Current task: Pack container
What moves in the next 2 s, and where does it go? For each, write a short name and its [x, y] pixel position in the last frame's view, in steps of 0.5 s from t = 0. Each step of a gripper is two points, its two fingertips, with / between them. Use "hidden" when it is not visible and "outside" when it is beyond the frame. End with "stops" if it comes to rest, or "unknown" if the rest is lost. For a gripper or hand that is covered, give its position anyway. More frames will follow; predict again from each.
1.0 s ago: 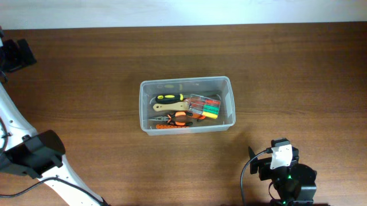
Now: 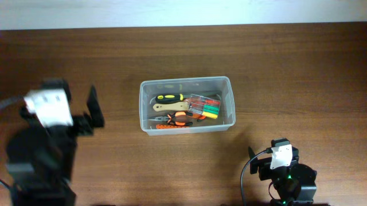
robot's left gripper: [46, 88]/[90, 85] [83, 128]/[116, 127] [90, 136]/[121, 134] stops

